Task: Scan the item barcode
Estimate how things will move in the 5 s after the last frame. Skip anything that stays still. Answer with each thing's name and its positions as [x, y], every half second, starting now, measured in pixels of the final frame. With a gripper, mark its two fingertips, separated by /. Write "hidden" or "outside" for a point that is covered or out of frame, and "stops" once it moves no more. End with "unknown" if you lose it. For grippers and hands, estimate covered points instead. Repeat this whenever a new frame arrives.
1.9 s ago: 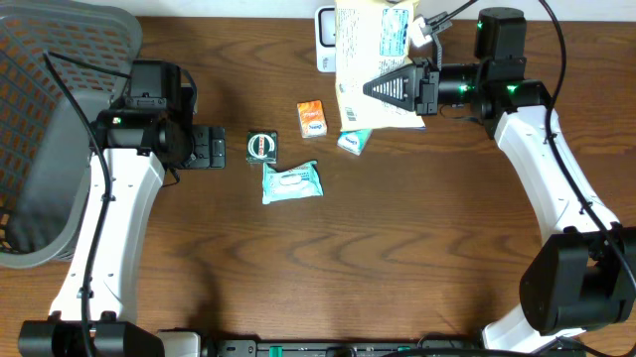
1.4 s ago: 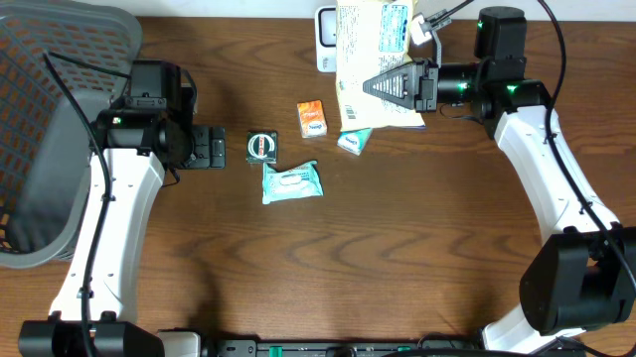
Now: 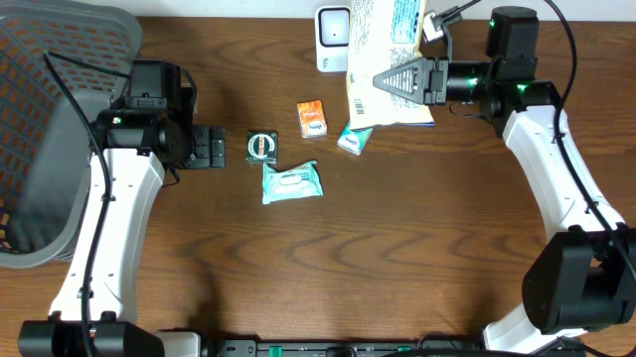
yellow snack bag: [389, 56] [382, 66] [381, 68] [385, 76] [399, 85] [420, 95] [427, 114] [420, 122] [412, 131] [412, 133] [401, 142]
robot's right gripper: [375, 82]/[375, 82] [369, 92]/[369, 92] [368, 92]/[368, 92] [365, 90]/[365, 90] [398, 113]/[398, 113] [425, 116]/[425, 116] [438, 128]/[438, 128] [412, 140]/[429, 137] [387, 129]/[406, 125] [408, 106]/[416, 104] [403, 128]/[409, 127]

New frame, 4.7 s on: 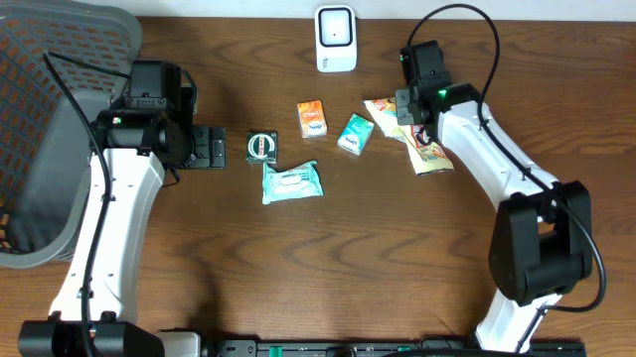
yellow snack bag: [413, 132] [393, 149] [391, 148] [389, 148] [388, 151] [388, 149] [386, 112] [363, 51] [338, 12] [333, 26] [383, 15]
robot's right gripper: [417, 104]/[424, 103] [390, 139]/[396, 137] [377, 134]/[391, 131] [376, 124]/[419, 115] [375, 150]/[418, 140] [390, 152]/[398, 150] [388, 114]/[394, 113] [368, 42]/[374, 41] outside [334, 9]/[340, 7] [395, 5]/[401, 5]

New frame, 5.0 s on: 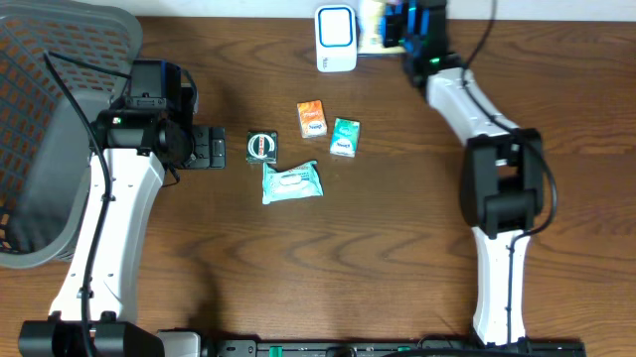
yellow snack bag: [383, 15] [466, 58] [497, 71] stops
robot's right gripper: [395, 5]/[401, 5] [494, 53]/[500, 53] [472, 71]/[517, 69] [427, 36]/[477, 25] [332, 93]/[372, 71] [316, 116]/[353, 92] [363, 100]/[407, 83] [417, 104]/[461, 99] [455, 95]/[501, 95] [457, 86]/[500, 86] [435, 38]/[465, 42]

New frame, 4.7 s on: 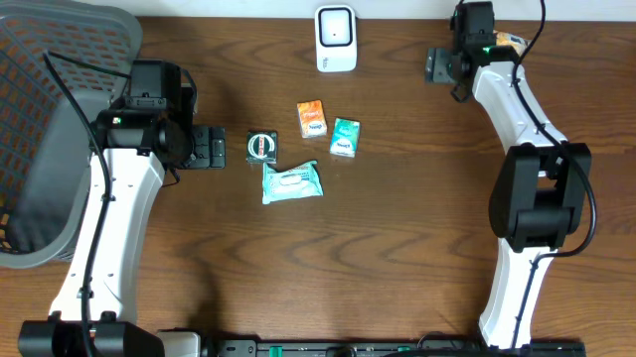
robot's right gripper: [433, 63]/[471, 66] [439, 45]/[466, 49] [471, 76]/[490, 79] [481, 75]/[508, 79] [429, 43]/[465, 45] [371, 78]/[419, 74] [368, 97]/[405, 93] [370, 103]/[392, 104] [351, 135]/[364, 135] [348, 133]/[360, 132] [336, 131]/[378, 128]

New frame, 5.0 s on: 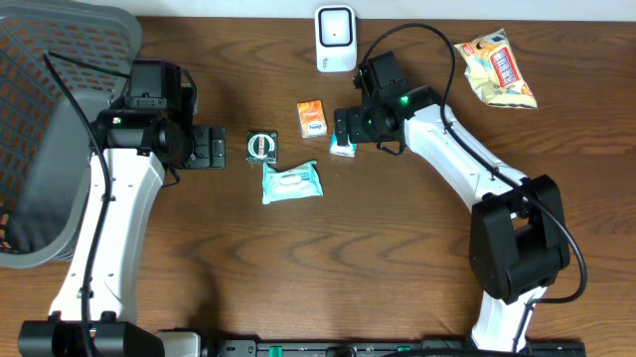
small teal tissue pack: [345, 137] [345, 137] [345, 137] [344, 137] [351, 137] [368, 136] stops
robot's right gripper: [336, 131]/[378, 128] [344, 126]/[371, 123] [344, 131]/[369, 129] [343, 140]/[366, 139] [347, 143]/[354, 144] [379, 131]/[379, 131] [377, 131]/[386, 134] [379, 127]/[401, 127] [365, 118]/[404, 111] [363, 118]/[399, 111] [360, 136]/[390, 129]

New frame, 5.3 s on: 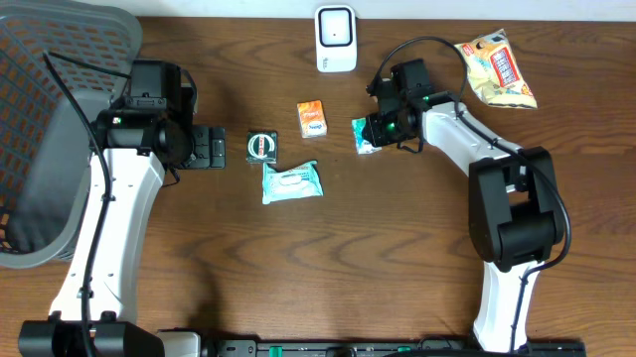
small teal tissue pack: [367, 135] [365, 118] [378, 107] [376, 107] [366, 111] [343, 121] hidden [338, 24] hidden hidden hidden
robot's right gripper: [365, 134]/[369, 133] [368, 115]/[368, 115] [382, 104]/[382, 104] [377, 105]/[377, 105] [371, 111]/[371, 111] [348, 114]/[348, 114] [344, 10]/[344, 10] [342, 16]/[342, 16] [355, 17]/[355, 17] [453, 12]/[453, 12] [489, 58]/[537, 43]

